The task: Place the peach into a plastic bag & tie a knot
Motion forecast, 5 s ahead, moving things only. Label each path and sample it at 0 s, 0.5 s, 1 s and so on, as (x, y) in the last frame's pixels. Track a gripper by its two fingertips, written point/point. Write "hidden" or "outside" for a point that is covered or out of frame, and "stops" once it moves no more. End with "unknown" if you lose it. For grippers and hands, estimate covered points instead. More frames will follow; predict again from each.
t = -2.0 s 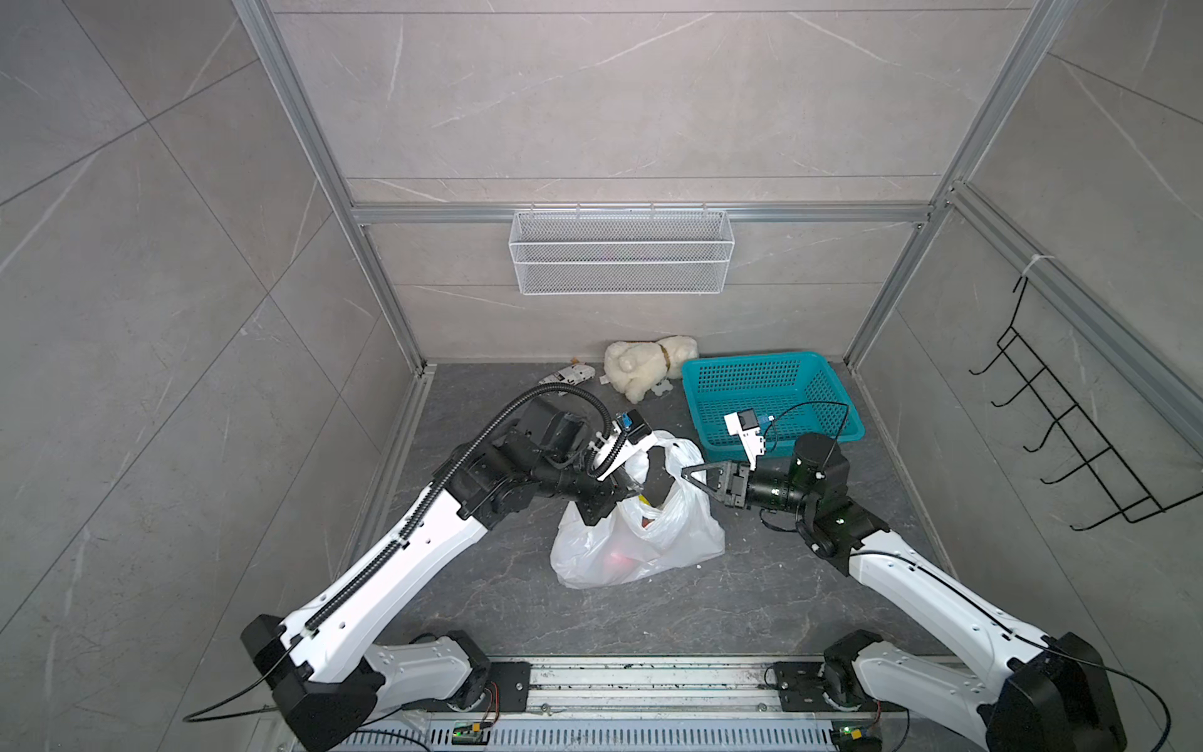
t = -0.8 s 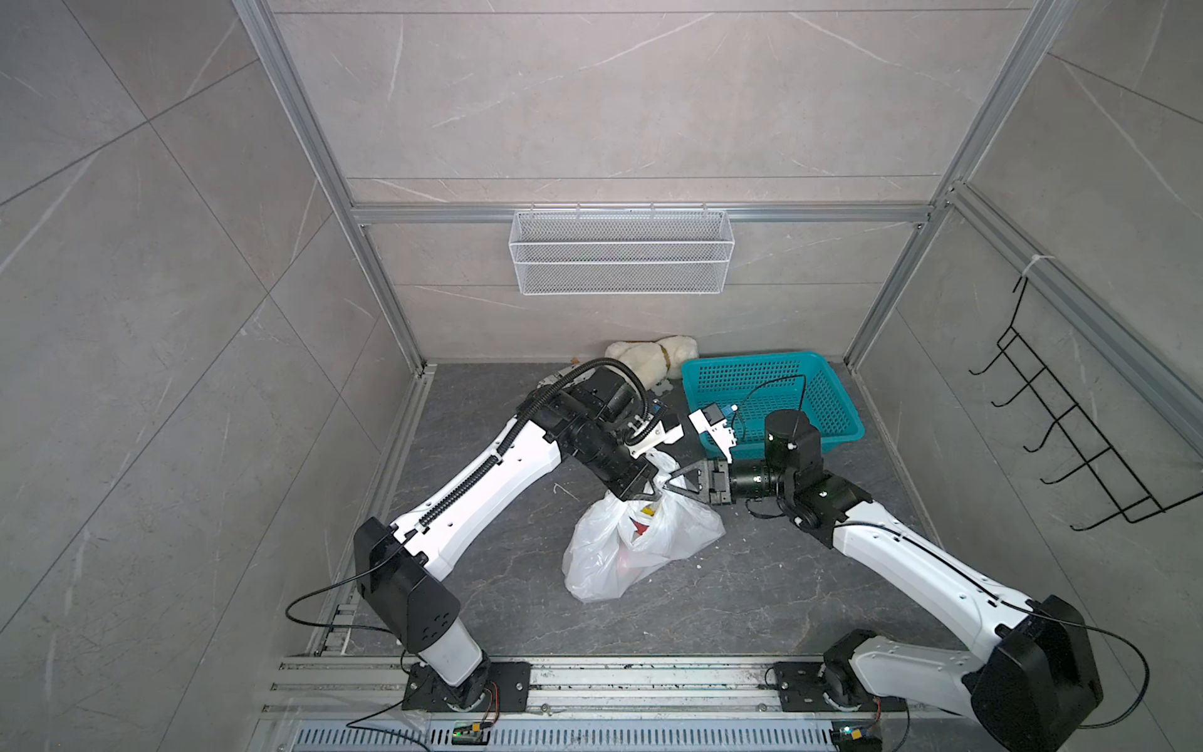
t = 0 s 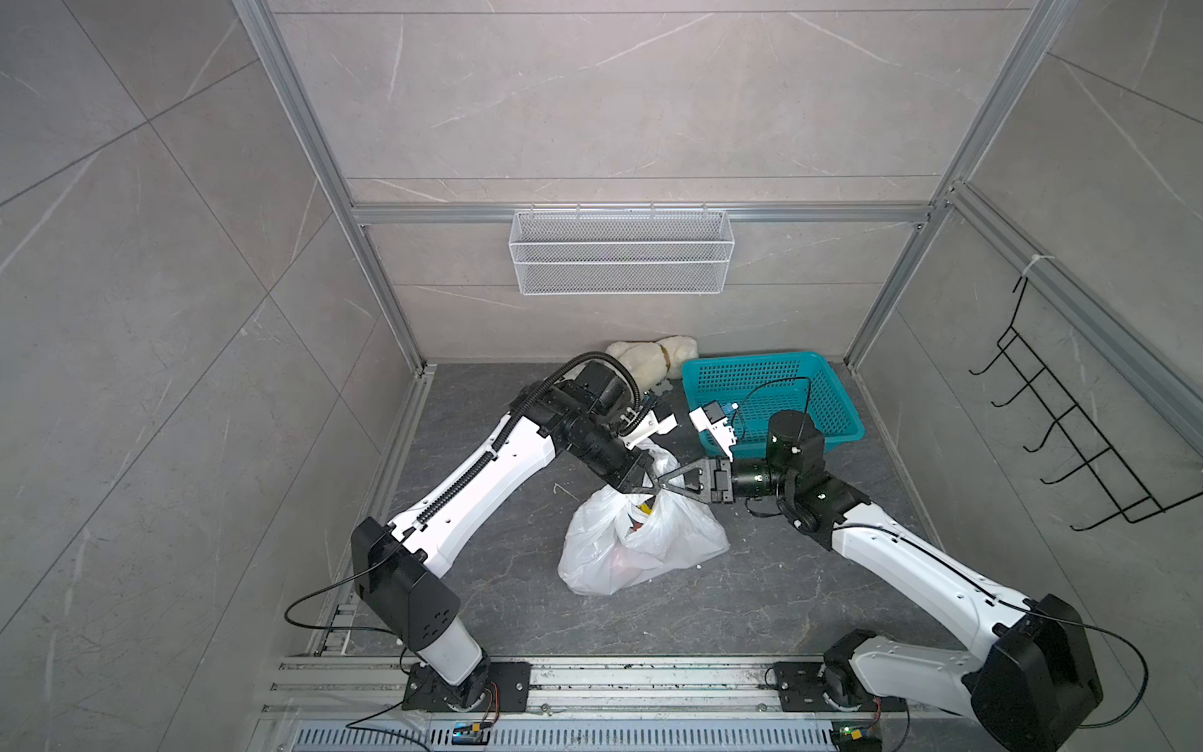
robot's left gripper: (658, 492)/(659, 492) (661, 503)/(662, 503) (648, 485)/(665, 497) (617, 433)/(641, 435) (633, 444)/(648, 443) (643, 447)/(643, 447) (644, 457)/(644, 457) (647, 472)/(648, 472) (653, 474)/(654, 475) (638, 489)/(643, 491) (630, 483)/(634, 484)
robot's right gripper: (659, 482)/(660, 480) (659, 483)/(659, 483) (659, 479)/(659, 479) (659, 480)/(659, 480) (660, 481)/(660, 481) (660, 473)/(660, 473) (654, 458)/(654, 459) (652, 450)/(652, 450) (652, 452)/(652, 452) (645, 469)/(646, 469) (636, 496)/(636, 496)

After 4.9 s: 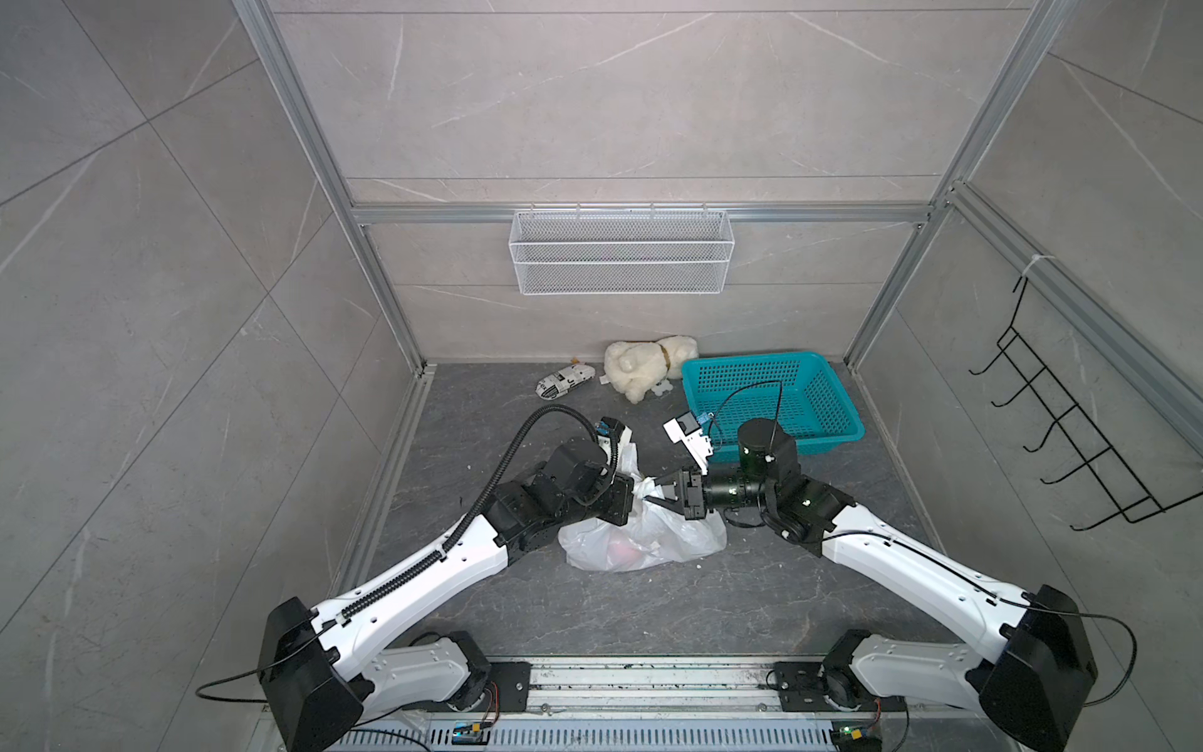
robot's left gripper: (632, 485)/(636, 486) (639, 484)/(643, 485) (641, 487)/(644, 487) (648, 481)/(650, 482) (652, 480)/(652, 480) stops
robot's right gripper: (637, 492)/(637, 492) (635, 502)/(636, 502) (633, 514)/(634, 512) (635, 511)/(639, 506) (642, 510)/(650, 500) (648, 515)/(661, 499) (655, 515)/(670, 495) (660, 516)/(676, 495) (667, 516)/(682, 494) (698, 486)/(709, 476) (685, 461)/(689, 461)

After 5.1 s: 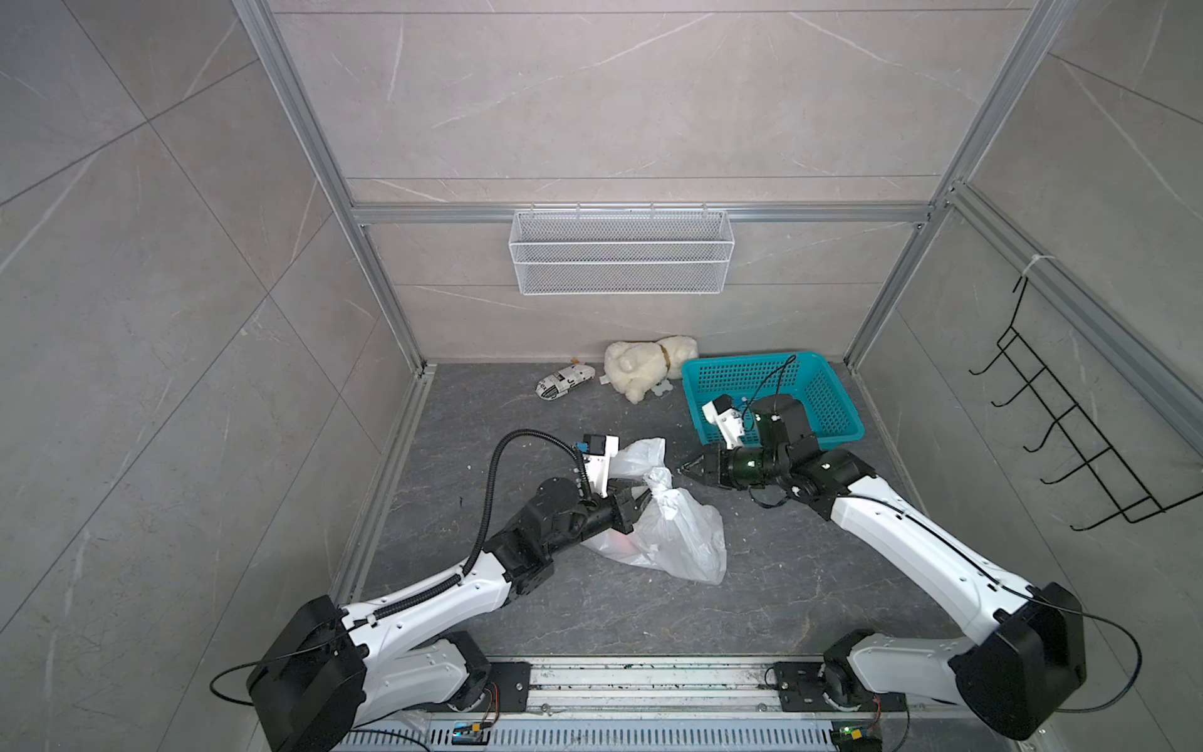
robot's left gripper: (660, 484)/(660, 484) (663, 488)/(664, 488) (665, 487)/(666, 487) (667, 488)/(667, 488) (672, 489)/(672, 489) (674, 488)/(675, 489) (672, 484)/(672, 484) (668, 485)/(673, 488) (660, 483)/(672, 489) (647, 497)/(663, 506) (681, 523)/(702, 533)

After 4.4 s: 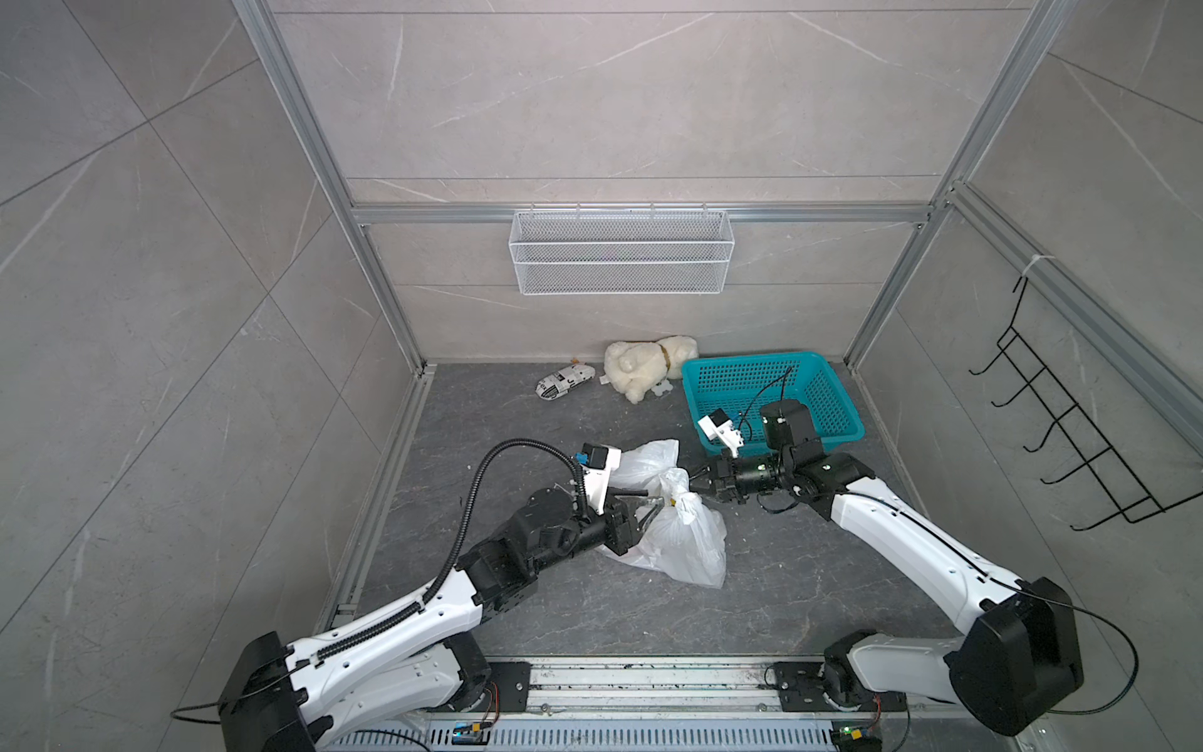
white plastic bag: (664, 521) (664, 520) (664, 520) (664, 519) (667, 521) (671, 519) (634, 504) (626, 472) (624, 470) (611, 431) (602, 453)
robot's left gripper: (649, 495)/(664, 503) (682, 519)/(700, 530) (676, 513)/(702, 520) (690, 512)/(691, 512) (630, 494)/(631, 494) (608, 486)/(609, 486) (555, 442)/(555, 442) (507, 441)/(508, 441) (507, 442)/(507, 441) (506, 392)/(510, 388) (458, 419)/(497, 393)
robot's right gripper: (675, 485)/(675, 486) (675, 483)/(675, 483) (675, 481)/(675, 482) (675, 480)/(675, 480) (692, 471)/(693, 471) (695, 472)/(695, 472) (722, 445)/(722, 446) (754, 442)/(754, 442) (756, 444)/(756, 444) (731, 413)/(731, 413) (739, 420)/(762, 436)

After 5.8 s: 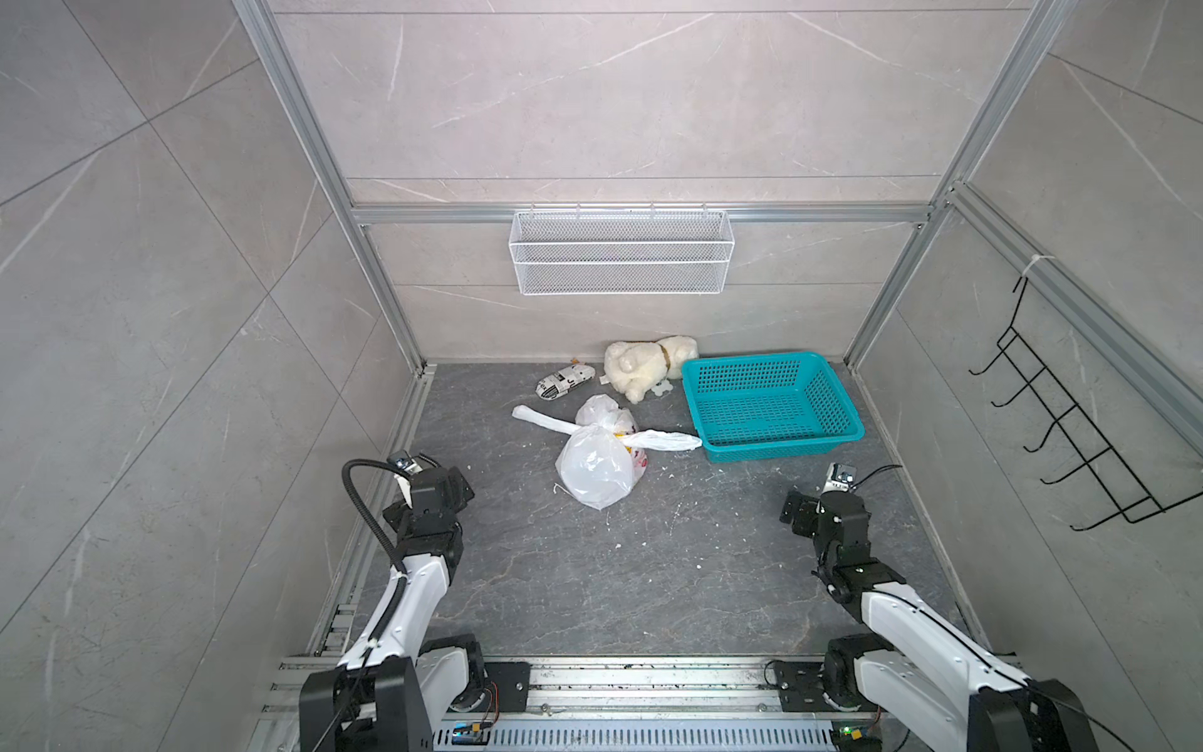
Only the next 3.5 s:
robot's left gripper: (401, 503)/(446, 476) (417, 493)/(462, 474) (452, 484)/(497, 476) (446, 475)/(491, 465) (446, 476)/(491, 466) (446, 476)/(491, 466) (446, 493)/(491, 483) (453, 472)/(497, 464)
robot's right gripper: (793, 490)/(842, 503) (771, 470)/(818, 473) (762, 467)/(808, 468) (758, 456)/(803, 456) stops

